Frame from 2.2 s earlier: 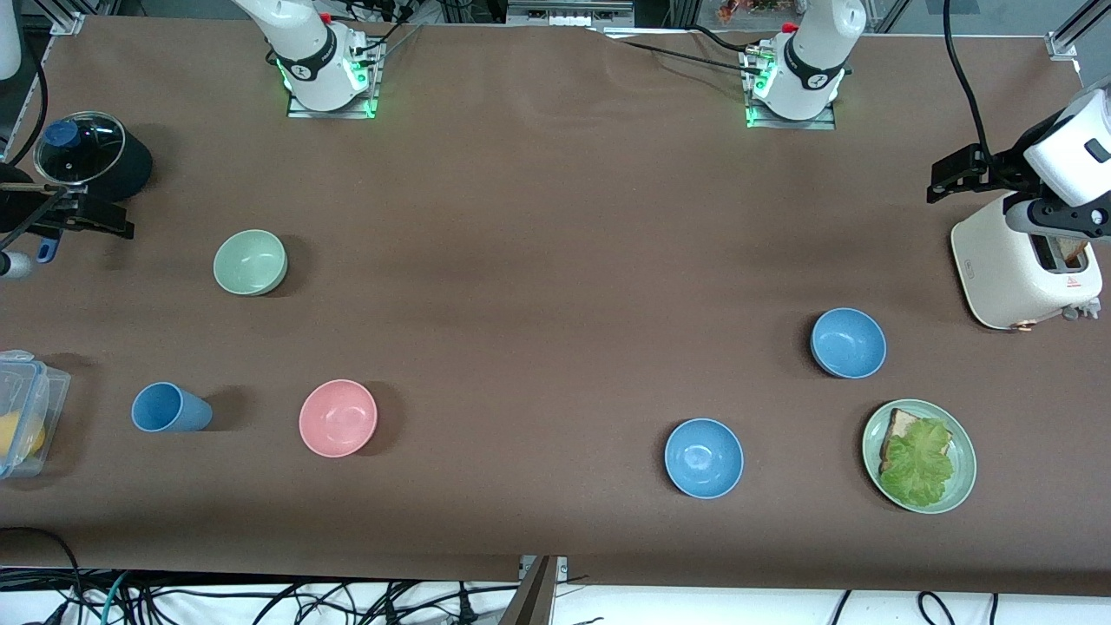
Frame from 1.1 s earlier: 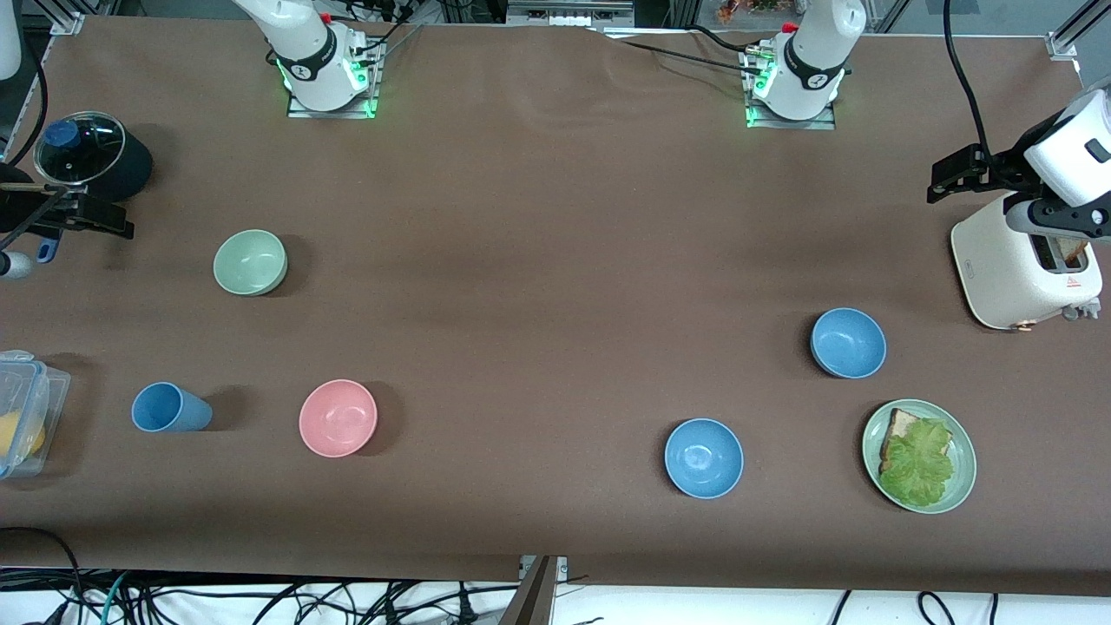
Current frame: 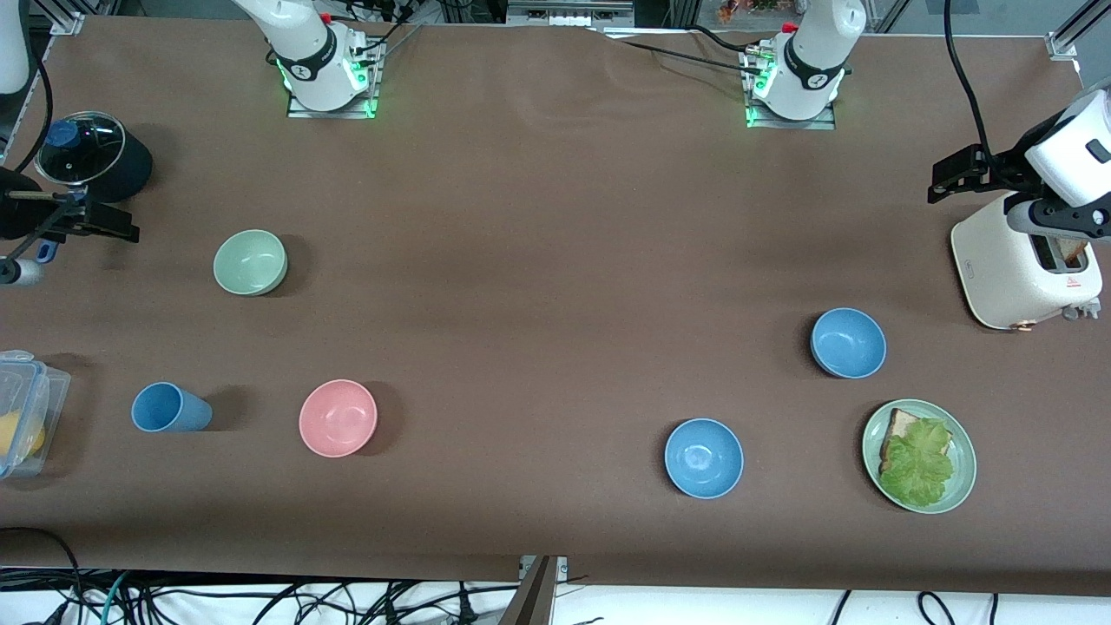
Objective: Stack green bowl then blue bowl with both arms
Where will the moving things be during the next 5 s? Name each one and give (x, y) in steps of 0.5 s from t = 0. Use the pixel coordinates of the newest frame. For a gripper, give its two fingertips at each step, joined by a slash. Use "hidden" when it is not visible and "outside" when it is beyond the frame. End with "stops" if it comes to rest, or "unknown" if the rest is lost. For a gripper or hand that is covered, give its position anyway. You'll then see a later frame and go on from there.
green bowl: (250, 262) (250, 262) (250, 262) (250, 262) (250, 262) (250, 262) (250, 262) (253, 264) (274, 276) (372, 292) (488, 301)
robot's right gripper: (67, 236)/(134, 236) (87, 243)/(147, 246) (131, 260)/(182, 264) (167, 264)/(214, 268) (185, 258)/(229, 261) (185, 262)/(226, 264) (193, 262)/(233, 264) (222, 263)/(232, 263) (246, 273)/(247, 273) (346, 282)/(348, 283) (468, 294)/(470, 295)

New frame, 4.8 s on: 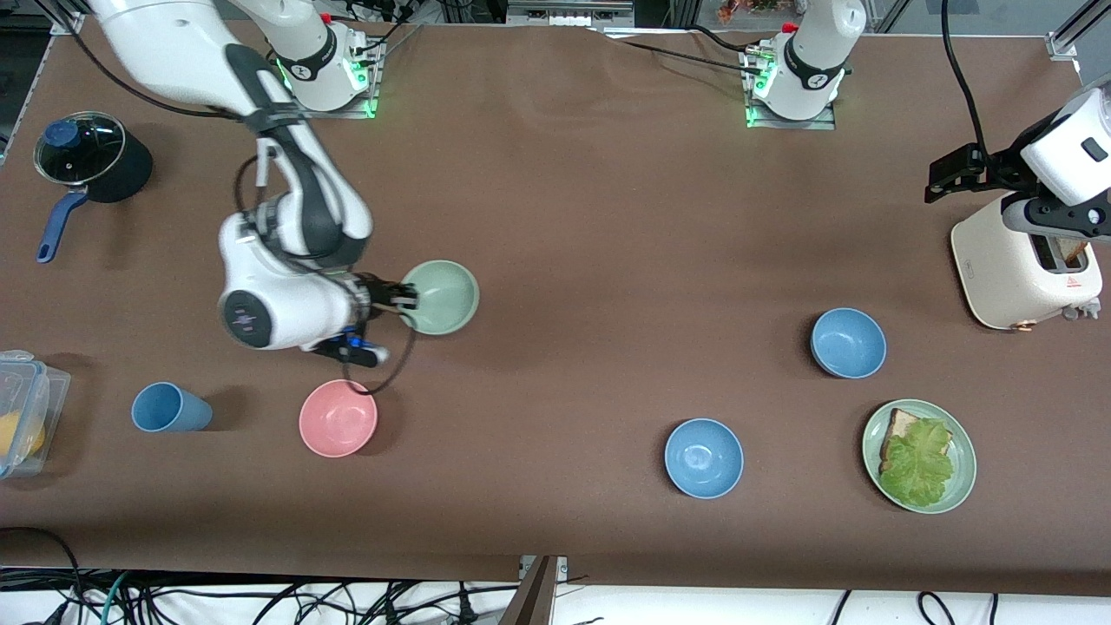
green bowl: (439, 297) (540, 305) (571, 293) (581, 290) stops
robot's left gripper: (931, 195)/(1000, 205) (932, 195)/(1001, 205) (933, 195)/(1003, 205) (935, 198)/(1005, 208) (946, 215)/(1017, 224) (955, 268)/(1020, 272) (909, 283)/(963, 284) (881, 306)/(930, 307) (864, 323)/(910, 324) (857, 324)/(890, 325) (868, 328)/(873, 328)
robot's right gripper: (408, 288)/(410, 289) (511, 295)/(513, 296) (548, 280)/(550, 281) (552, 275)/(559, 277) (530, 275)/(567, 289) (383, 315)/(433, 321) (221, 318)/(273, 317) (88, 293)/(149, 285) (35, 292)/(105, 286) (34, 263)/(106, 259) (75, 248)/(144, 242)

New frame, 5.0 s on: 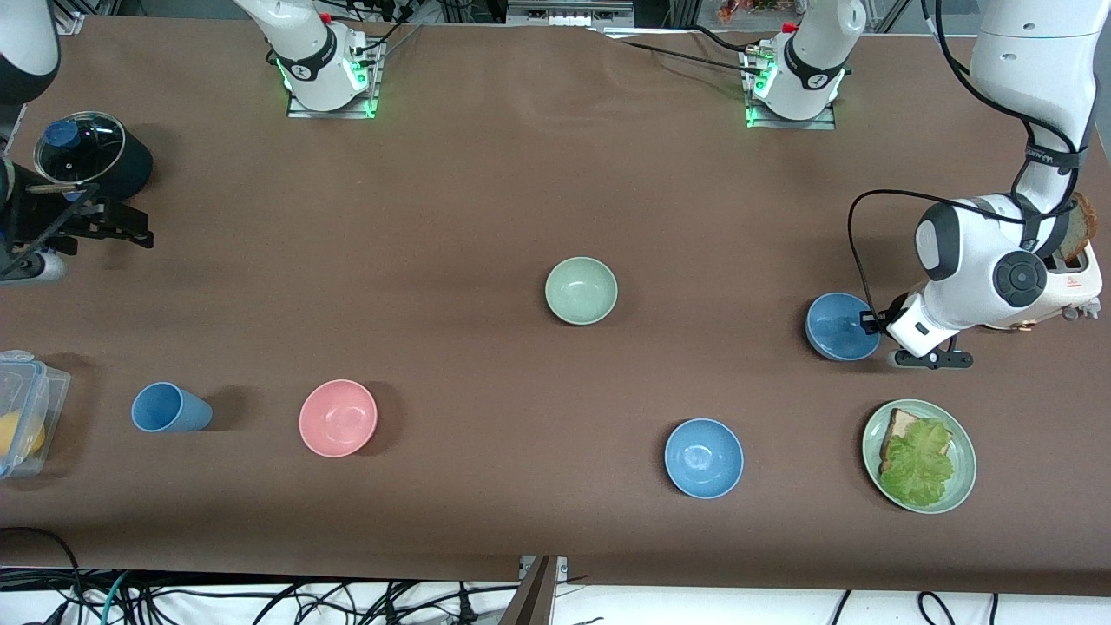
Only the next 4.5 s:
blue bowl: (844, 326) (830, 315) (736, 290) (684, 287) (632, 284) (583, 281) stops
robot's left gripper: (868, 328)/(873, 328) (863, 319)/(866, 320) (759, 294)/(762, 295) (657, 272)/(659, 272) (616, 274)/(619, 274) (617, 281)/(620, 281) (615, 282)/(619, 282) (598, 287)/(632, 288) (709, 318)/(756, 311) (875, 230)/(930, 226)

